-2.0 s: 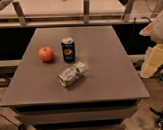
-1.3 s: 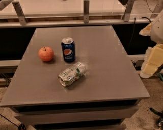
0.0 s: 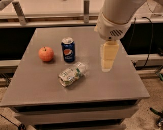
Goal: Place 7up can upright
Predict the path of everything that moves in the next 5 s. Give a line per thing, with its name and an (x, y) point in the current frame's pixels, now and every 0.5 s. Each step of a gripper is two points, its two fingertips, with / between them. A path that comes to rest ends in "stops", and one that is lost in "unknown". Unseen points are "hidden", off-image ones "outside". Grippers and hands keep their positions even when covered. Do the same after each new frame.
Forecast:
robot gripper: (106, 70)/(95, 30) (101, 73)/(85, 35) (97, 76)/(75, 41) (93, 80)/(65, 47) (88, 83)/(60, 54) (85, 87)/(57, 59) (82, 89)/(58, 61) (81, 91)/(60, 64) (78, 92)/(61, 68) (73, 89)/(63, 72) (72, 83)/(64, 68)

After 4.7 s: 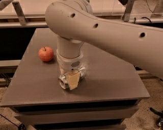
white and green 7up can: (72, 77) (74, 69) (76, 60) (76, 59) (78, 56) (79, 55) (79, 58) (78, 59) (77, 60) (76, 61) (75, 61)
robot gripper: (72, 89)/(63, 74) (73, 80)/(65, 65) (74, 72)/(66, 56) (73, 70)/(66, 54) (73, 65)/(68, 50) (73, 62)/(71, 47) (73, 63)/(72, 49) (72, 64)/(73, 50) (71, 64)/(72, 50) (70, 64)/(73, 51) (69, 63)/(73, 50)

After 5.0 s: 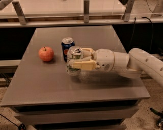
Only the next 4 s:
white and green 7up can: (75, 61) (75, 61) (75, 63) (76, 65) (76, 67) stops
robot gripper: (69, 63)/(73, 50) (69, 64)/(72, 51) (70, 67)/(72, 53) (70, 69)/(72, 55) (71, 71)/(73, 57) (71, 71)/(73, 57) (70, 72)/(73, 57) (75, 79)/(74, 52) (85, 80)/(80, 46)

